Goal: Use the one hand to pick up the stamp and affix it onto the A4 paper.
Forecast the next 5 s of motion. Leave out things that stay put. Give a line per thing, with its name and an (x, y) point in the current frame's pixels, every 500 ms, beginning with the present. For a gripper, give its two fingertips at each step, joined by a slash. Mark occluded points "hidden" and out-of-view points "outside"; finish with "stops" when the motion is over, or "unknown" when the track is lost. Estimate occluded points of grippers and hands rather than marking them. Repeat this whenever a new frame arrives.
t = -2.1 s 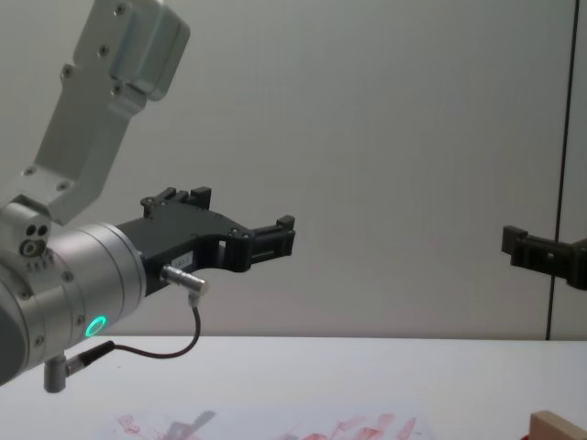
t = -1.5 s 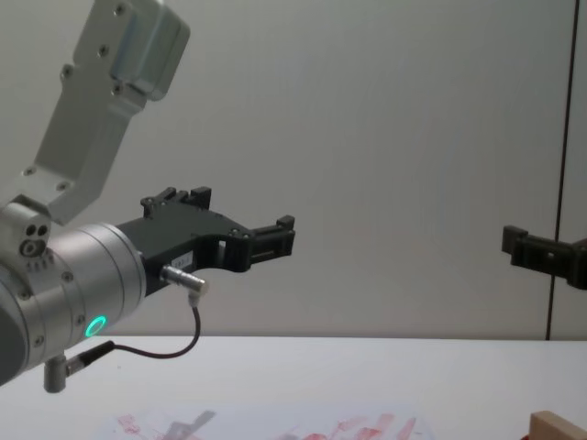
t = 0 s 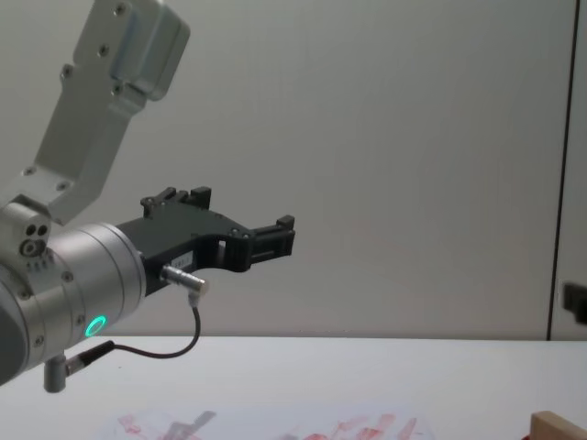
wooden block stamp: (559, 436) (559, 436) (559, 436) (559, 436) (559, 436) (559, 436) (559, 435) (533, 375) (482, 352) (424, 370) (402, 435)
right gripper: (568, 295)/(585, 277) outside (568, 423)/(585, 402) (535, 435)/(585, 414) outside outside (541, 438)/(564, 433) (513, 374)/(537, 368) (463, 349)/(486, 343) (406, 369)/(429, 362) (384, 438)/(407, 434)

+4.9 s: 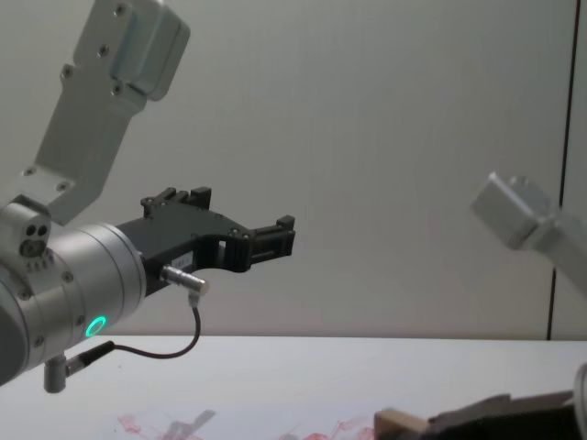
wooden block stamp: (402, 435) hidden hidden hidden (414, 335) (500, 353) (548, 362) (564, 389) (569, 410) (569, 424) (570, 434)
right gripper: (384, 438)/(407, 434) outside outside outside (393, 331)/(415, 327) (479, 350)/(502, 346) (528, 361)/(551, 355) (545, 389)/(568, 383) (547, 409)/(577, 401) (541, 421)/(582, 407) (533, 421)/(585, 404)

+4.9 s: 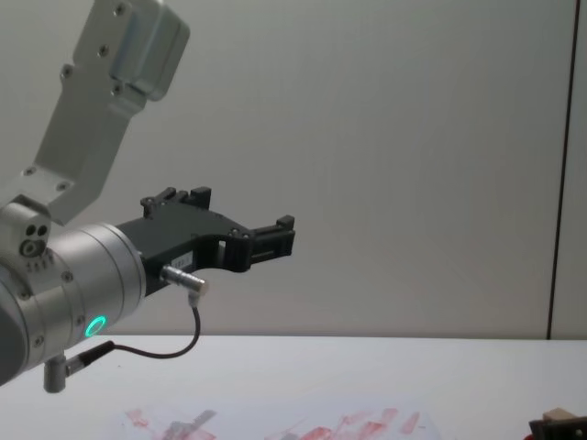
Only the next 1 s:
right gripper: (536, 430)/(585, 412) (524, 388)/(585, 369) (512, 345)/(585, 325)

